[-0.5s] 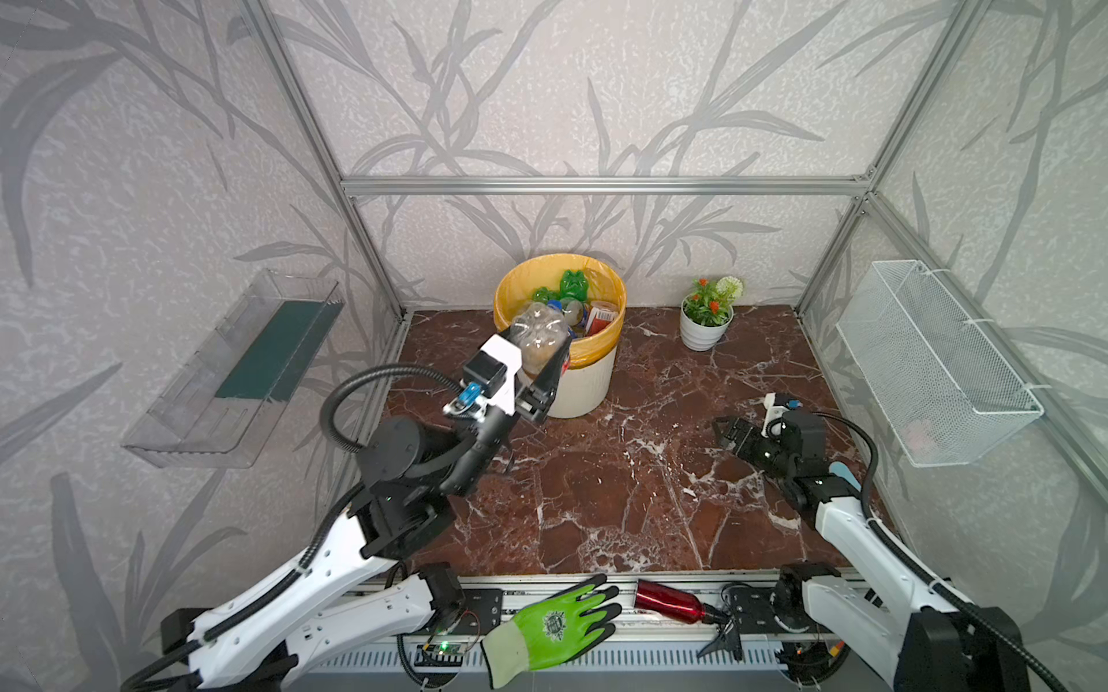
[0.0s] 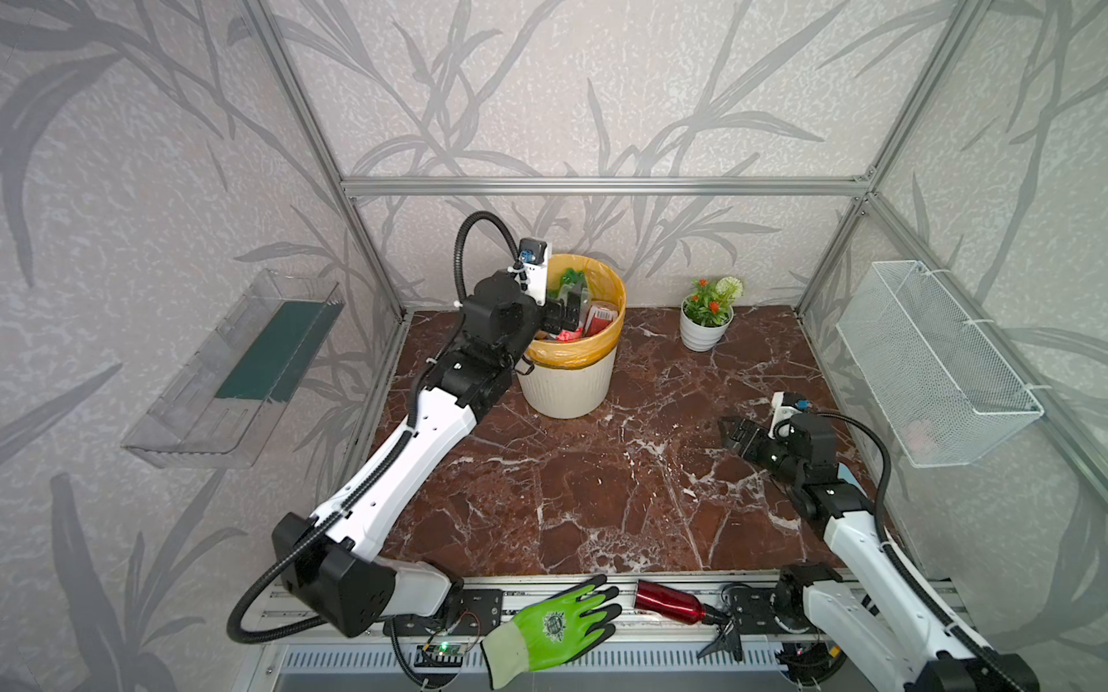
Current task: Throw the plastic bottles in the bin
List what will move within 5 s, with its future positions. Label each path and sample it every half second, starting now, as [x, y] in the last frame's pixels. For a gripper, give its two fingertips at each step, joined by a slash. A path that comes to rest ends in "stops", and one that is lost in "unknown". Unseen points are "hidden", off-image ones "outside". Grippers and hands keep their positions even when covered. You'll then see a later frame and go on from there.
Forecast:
clear bottle with blue label: hidden hidden hidden [831, 516] [831, 516] [831, 516] [810, 506] [790, 498] [777, 481] [763, 402] [705, 297]
robot's left gripper: [529, 267]/[580, 282] [501, 304]/[555, 319] [510, 346]/[560, 361] [504, 359]/[553, 374] [500, 364]/[549, 377] [500, 368]/[549, 381] [498, 368]/[547, 381] [498, 368]/[547, 381] [491, 371]/[541, 381] [455, 391]/[507, 383] [431, 431]/[477, 407]
robot's right gripper: [720, 420]/[754, 436] [744, 435]/[786, 457] [791, 457]/[838, 489] [792, 473]/[838, 506] [806, 470]/[852, 507] [817, 477]/[860, 518] [797, 470]/[834, 509] [781, 475]/[814, 512] [768, 471]/[791, 491] [741, 395]/[758, 409] [708, 280]/[727, 279]

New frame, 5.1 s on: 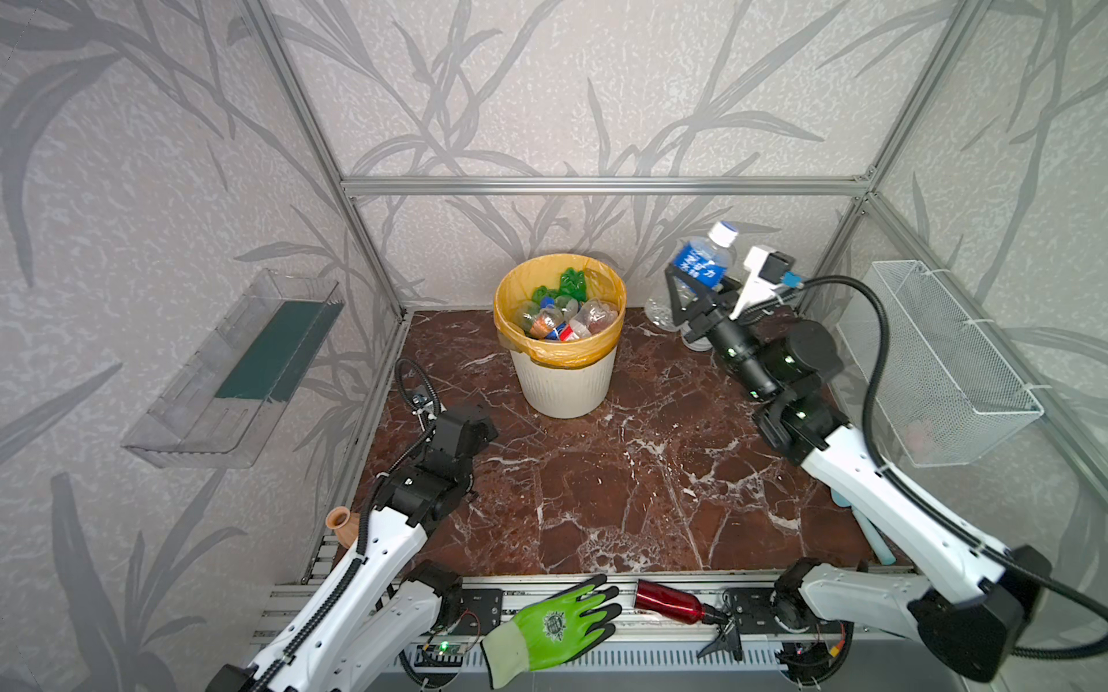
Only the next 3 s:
clear bottle with blue label: [691, 275] [591, 285] [531, 291] stops
robot's left gripper: [431, 436]/[476, 411] [433, 439]/[478, 414] [431, 437]/[477, 414] [409, 438]/[459, 415] [391, 451]/[438, 429] [392, 438]/[436, 415] [423, 417]/[464, 406]
robot's right gripper: [670, 267]/[690, 262] [549, 279]/[590, 268] [641, 272]/[689, 264] [724, 400]/[771, 398] [713, 408]/[757, 403] stops

